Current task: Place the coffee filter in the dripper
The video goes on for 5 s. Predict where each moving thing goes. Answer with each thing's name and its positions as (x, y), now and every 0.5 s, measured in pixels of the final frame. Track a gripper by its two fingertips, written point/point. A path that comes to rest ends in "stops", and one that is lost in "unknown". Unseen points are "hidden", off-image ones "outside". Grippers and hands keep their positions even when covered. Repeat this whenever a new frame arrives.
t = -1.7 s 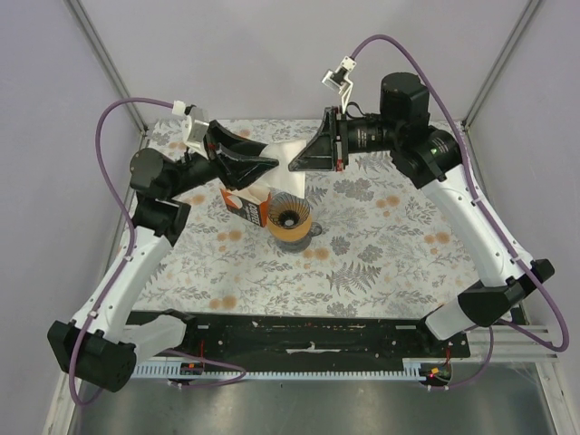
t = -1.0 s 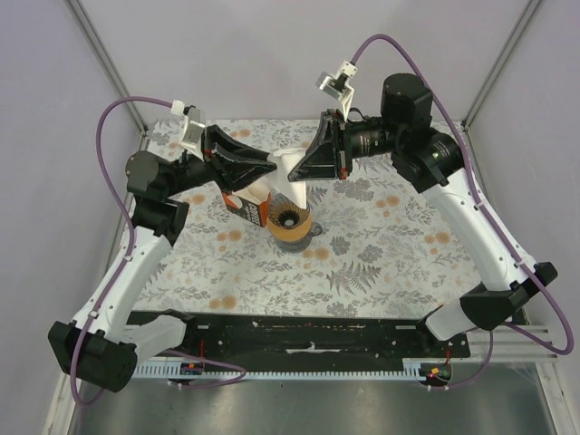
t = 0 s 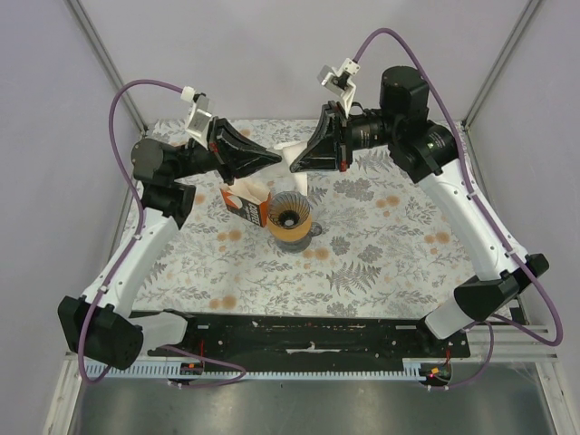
white paper coffee filter: (291, 166) (288, 180) (285, 191) (285, 195) (286, 195) (287, 195) (285, 194) (280, 193) (278, 195) (280, 203) (283, 205)
robot's left gripper: (281, 156)/(281, 156) (278, 161)/(278, 161) (279, 186)/(279, 186) (279, 187)/(279, 187) (280, 186)/(280, 186) (280, 186)/(280, 186) (281, 186)/(281, 186) (275, 190)/(275, 190) (274, 190)/(274, 190) (275, 196)/(275, 196) (277, 198)/(277, 198)
robot's right gripper: (291, 166)/(291, 166) (303, 153)/(313, 132) (285, 168)/(285, 156) (280, 177)/(280, 170) (279, 171)/(279, 170) (283, 176)/(283, 166) (283, 170)/(283, 170) (291, 159)/(291, 159) (283, 175)/(287, 154) (277, 181)/(280, 171) (278, 180)/(278, 180)

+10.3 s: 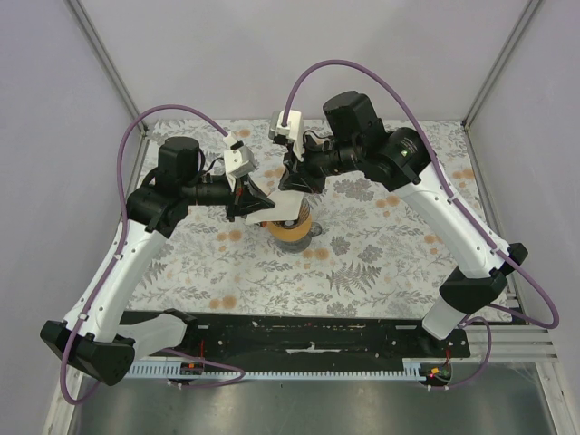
robot's right gripper: (279, 186)/(280, 184) (279, 187)/(279, 183) (281, 183)/(281, 182) (280, 191)/(281, 188) (281, 192)/(281, 190) (280, 194)/(280, 194) (280, 195)/(280, 195) (279, 200)/(279, 195) (278, 207)/(278, 199) (277, 211)/(277, 203) (278, 208)/(278, 206)

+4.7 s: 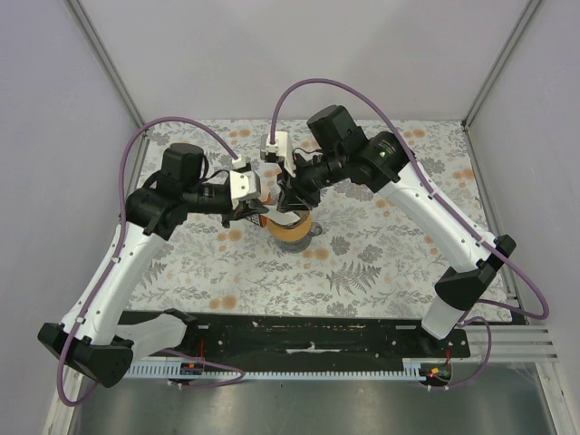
white paper coffee filter: (282, 216) (281, 211) (282, 200) (283, 160) (274, 125) (264, 120) (260, 121) (252, 129) (253, 139) (251, 147) (248, 150)
robot's left gripper: (268, 210)/(268, 210) (268, 202)/(268, 202) (266, 183)/(270, 194) (248, 145)/(263, 157) (252, 134)/(269, 132) (256, 126)/(269, 122) (259, 131)/(263, 129) (257, 134)/(257, 134) (252, 141)/(252, 141) stops
robot's right gripper: (277, 210)/(278, 204) (278, 207)/(278, 207) (283, 196)/(283, 196) (297, 163)/(297, 163) (292, 128)/(292, 128) (282, 131)/(282, 131) (275, 134)/(275, 134) (267, 138)/(267, 138) (267, 145)/(267, 144) (250, 145)/(266, 131) (249, 133)/(266, 123)

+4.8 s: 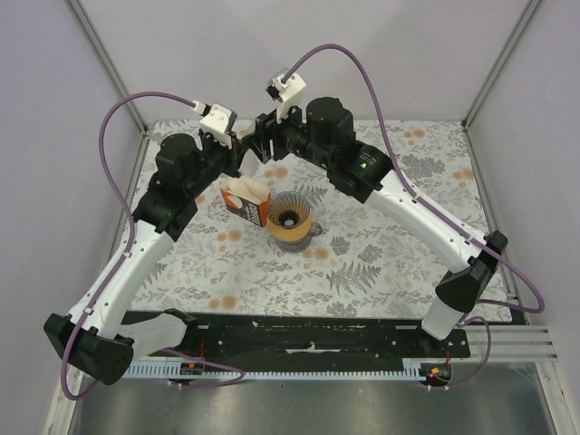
white paper coffee filter: (247, 151) (249, 149) (251, 146) (253, 143) (266, 149) (291, 164) (293, 203) (287, 207) (285, 205) (286, 207) (287, 210)
robot's left gripper: (249, 142)/(249, 142) (244, 139)/(244, 139) (241, 137)/(241, 137) (243, 131)/(243, 131) (243, 135)/(243, 135) (239, 134)/(265, 148) (250, 170)/(269, 175) (251, 176)/(268, 180) (251, 177)/(268, 181) (255, 188)/(268, 190) (257, 197)/(268, 198)
robot's right gripper: (245, 138)/(261, 126) (256, 135)/(265, 130) (270, 134)/(272, 134) (262, 132)/(262, 132) (275, 141)/(275, 141) (301, 156)/(301, 156) (303, 199)/(303, 199) (295, 204)/(299, 203) (295, 188)/(303, 183) (282, 198)/(282, 198) (286, 213)/(286, 213)

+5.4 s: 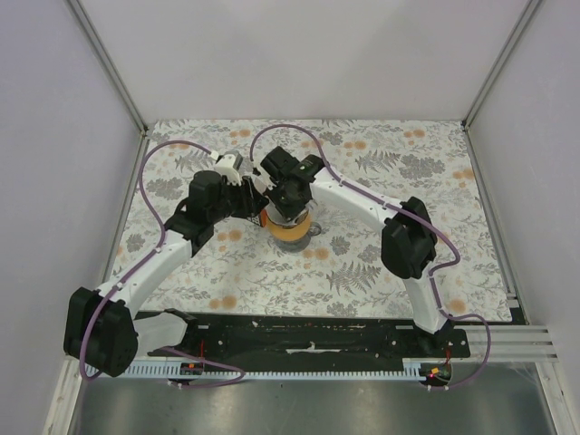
robot's right gripper: (287, 220)/(287, 220) (287, 219)/(287, 219) (287, 218)/(287, 218) (287, 218)/(287, 218) (286, 208)/(286, 208) (280, 197)/(282, 194) (286, 236)/(284, 210) (287, 237)/(282, 217) (282, 228)/(282, 226) (288, 236)/(284, 220) (287, 237)/(282, 213)

